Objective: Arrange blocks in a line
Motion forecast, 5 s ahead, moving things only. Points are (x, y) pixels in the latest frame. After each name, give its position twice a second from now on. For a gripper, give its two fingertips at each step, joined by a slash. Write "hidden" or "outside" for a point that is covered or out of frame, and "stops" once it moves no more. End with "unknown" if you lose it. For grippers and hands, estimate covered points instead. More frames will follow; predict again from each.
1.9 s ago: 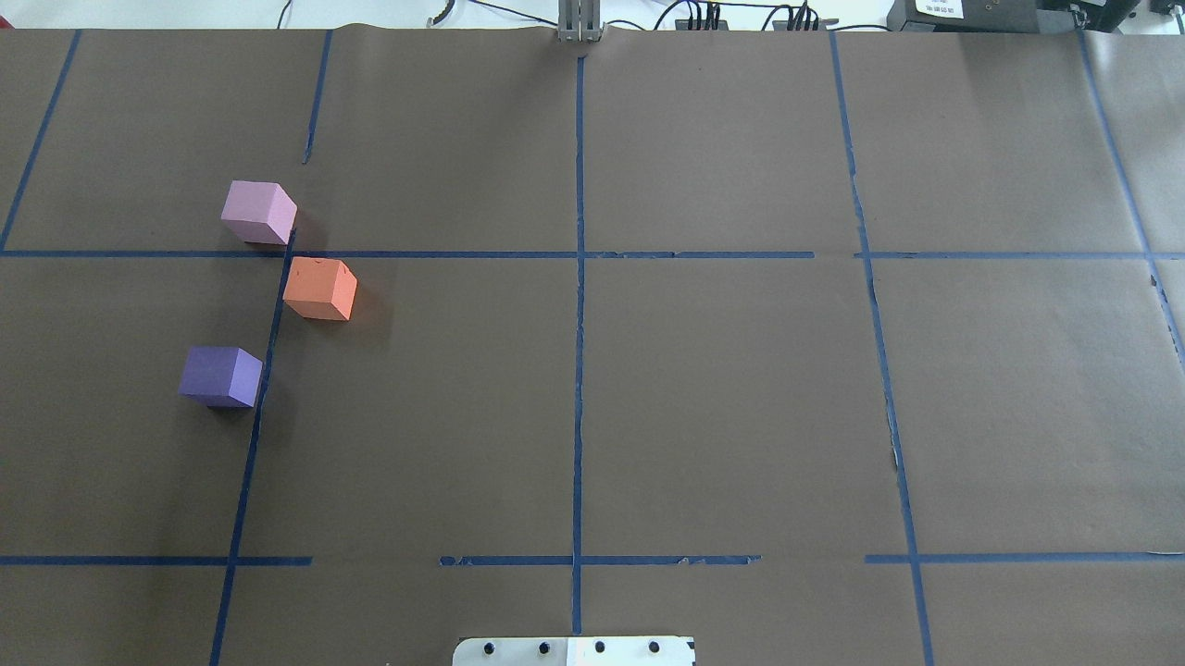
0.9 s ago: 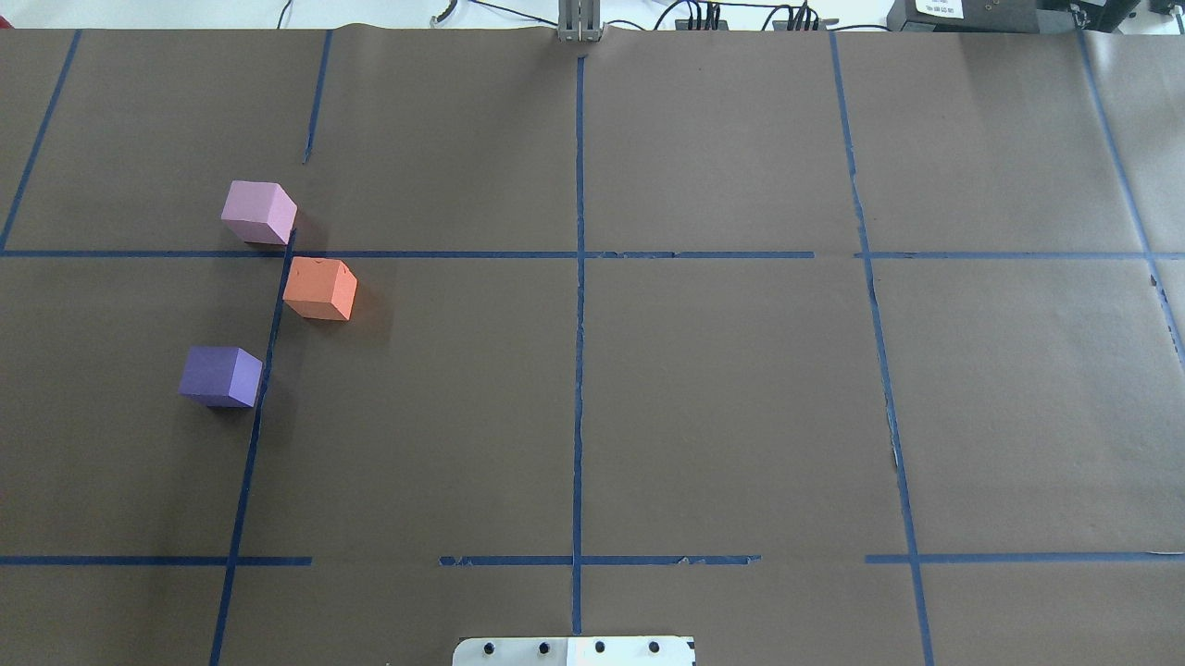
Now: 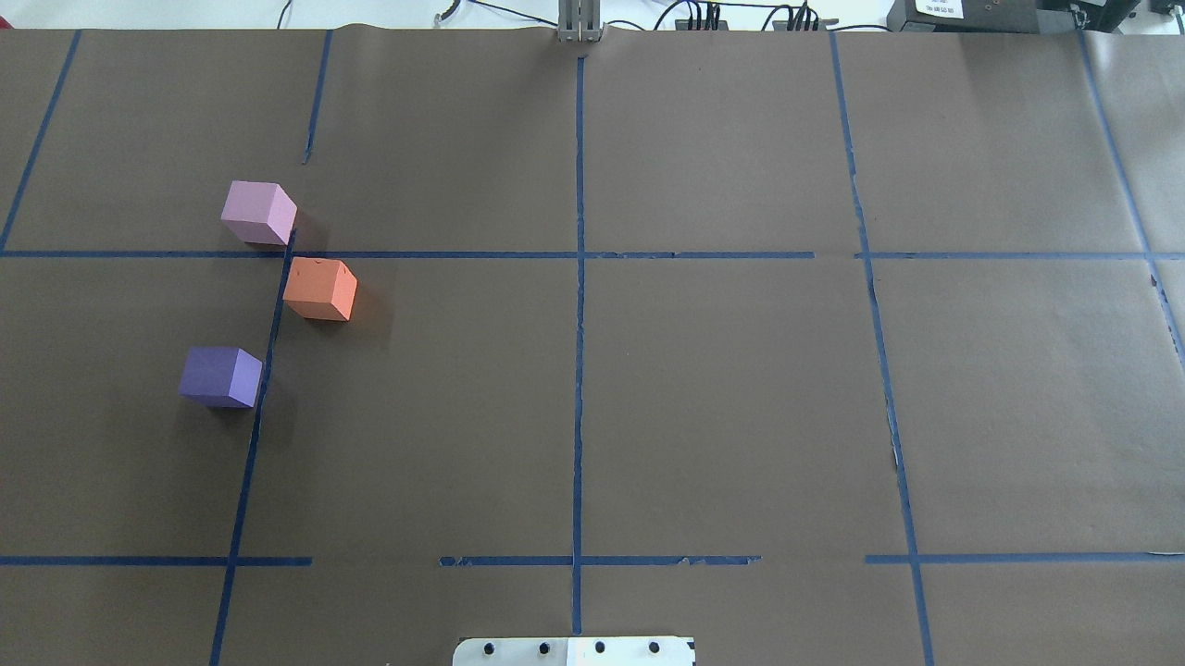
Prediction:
robot's left gripper: outside (24, 197)/(94, 211) (219, 256)/(285, 267) (263, 283)/(330, 288) (268, 285)/(335, 286) (271, 286)/(338, 282) (273, 284)/(339, 281) (283, 291)/(348, 289) (287, 295)/(351, 293) (295, 296)/(353, 295) (311, 290)/(352, 289)

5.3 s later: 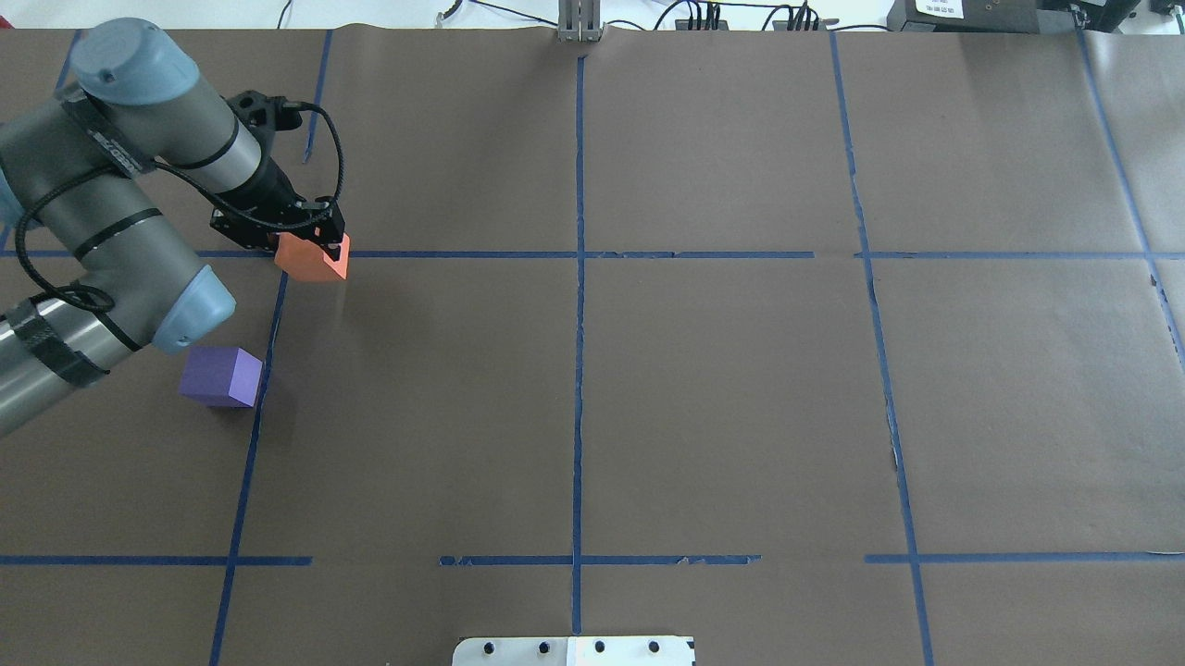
orange block: (311, 250) (262, 247) (214, 244) (204, 252) (225, 269) (232, 278) (235, 285) stops
robot's left gripper: (292, 258)/(334, 256) (194, 215)/(238, 218) (169, 243)/(211, 248) (185, 251)/(225, 256) (208, 273)/(247, 277) (213, 281)/(252, 284) (217, 288)/(256, 291) (217, 296)/(256, 298) (214, 298)/(259, 300) (203, 294)/(266, 297) (204, 288)/(270, 287)

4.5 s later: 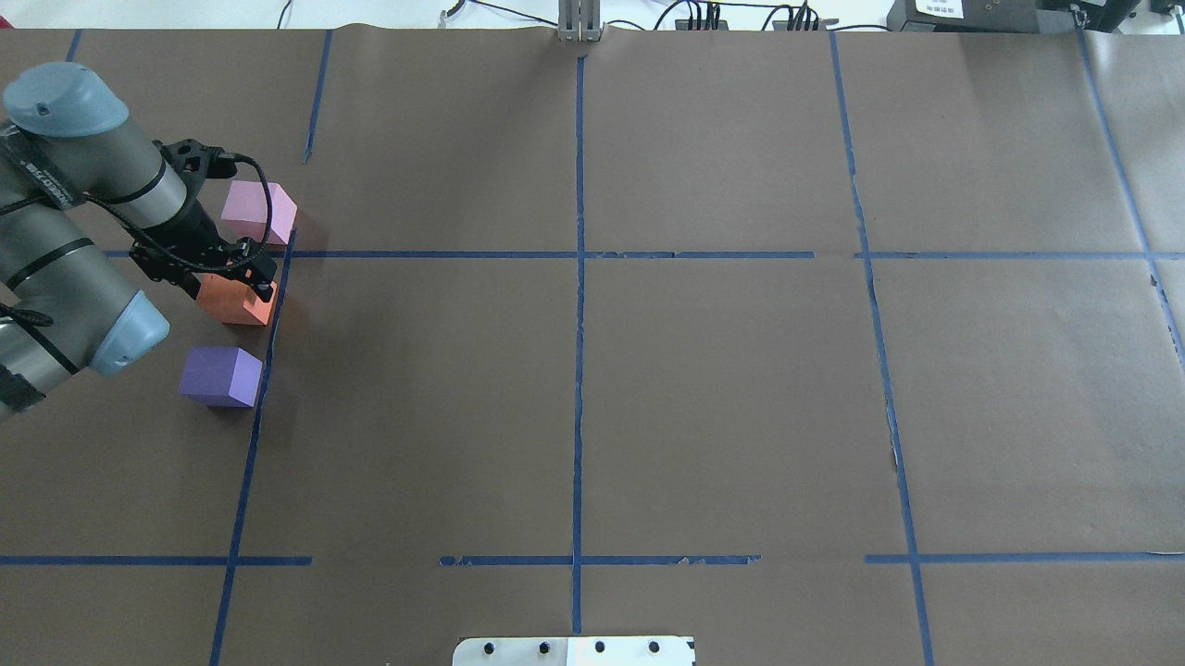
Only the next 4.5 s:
robot's left gripper: (203, 294)/(266, 297) (205, 288)/(270, 288) (195, 279)/(262, 278) (91, 238)/(164, 243) outside/(15, 230) outside outside outside outside outside

